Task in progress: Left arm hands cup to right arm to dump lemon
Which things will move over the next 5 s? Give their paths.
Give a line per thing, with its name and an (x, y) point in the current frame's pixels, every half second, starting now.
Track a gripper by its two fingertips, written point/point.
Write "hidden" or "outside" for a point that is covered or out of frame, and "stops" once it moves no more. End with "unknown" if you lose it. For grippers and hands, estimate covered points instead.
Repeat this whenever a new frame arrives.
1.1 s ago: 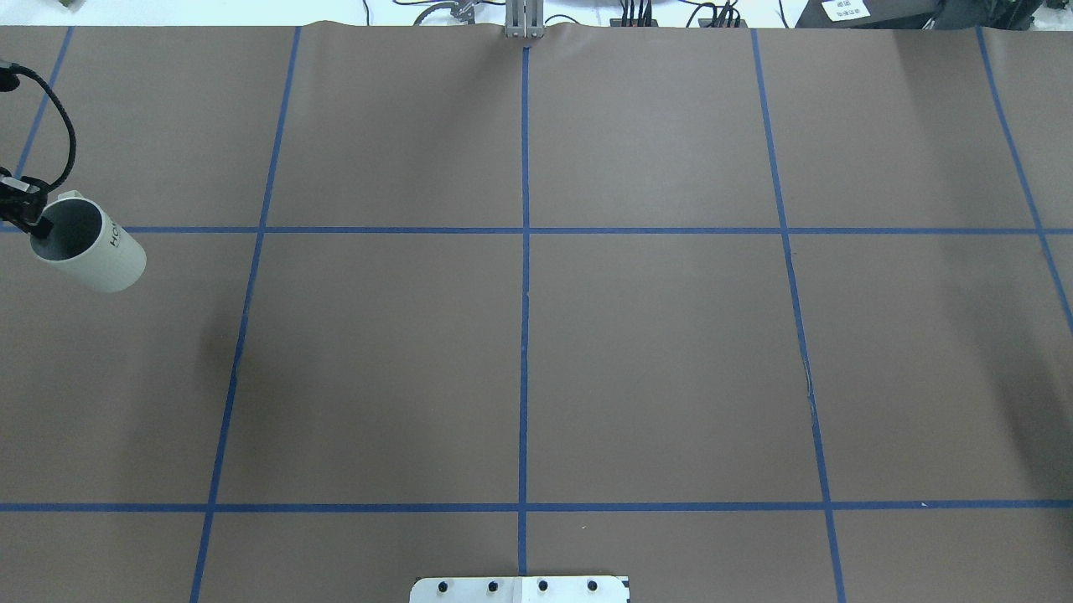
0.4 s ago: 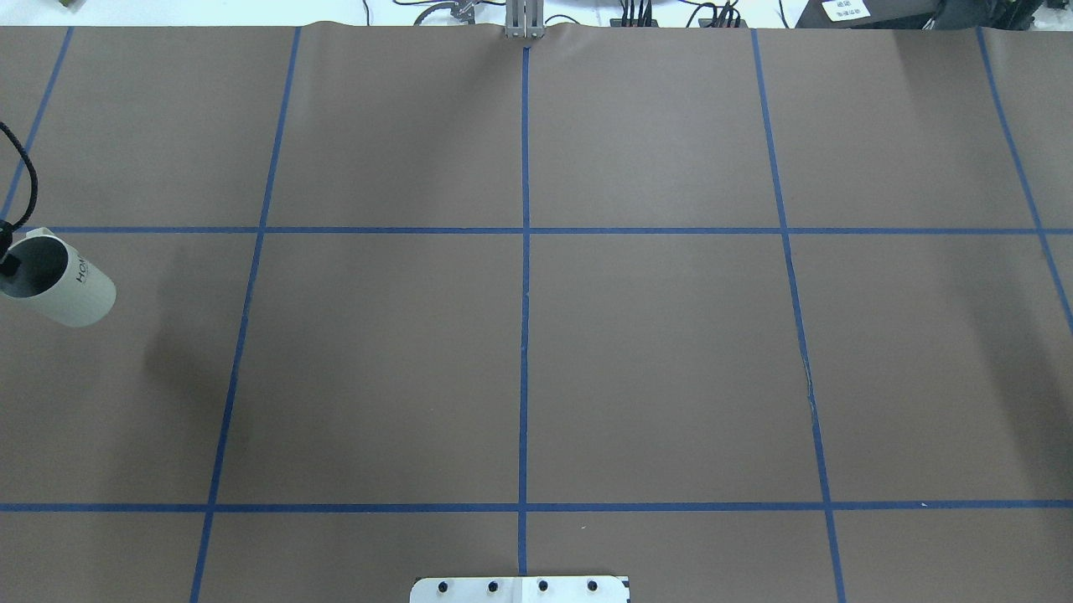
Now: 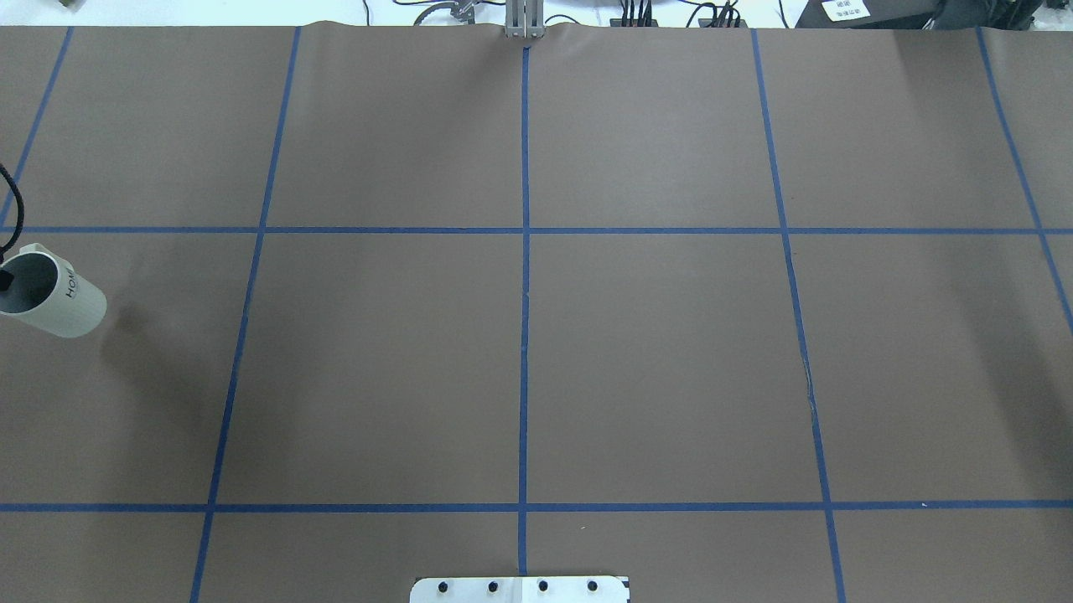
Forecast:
white mug with lettering: (52, 291) (53, 293) (71, 301) (83, 309) (87, 316) stops
robot's left gripper: (7, 282)/(9, 282) (7, 286)/(9, 286) (26, 291)/(28, 291) (43, 303)/(45, 303) (44, 305)/(46, 305) (31, 301)/(59, 304) outside/(44, 278) outside outside outside outside

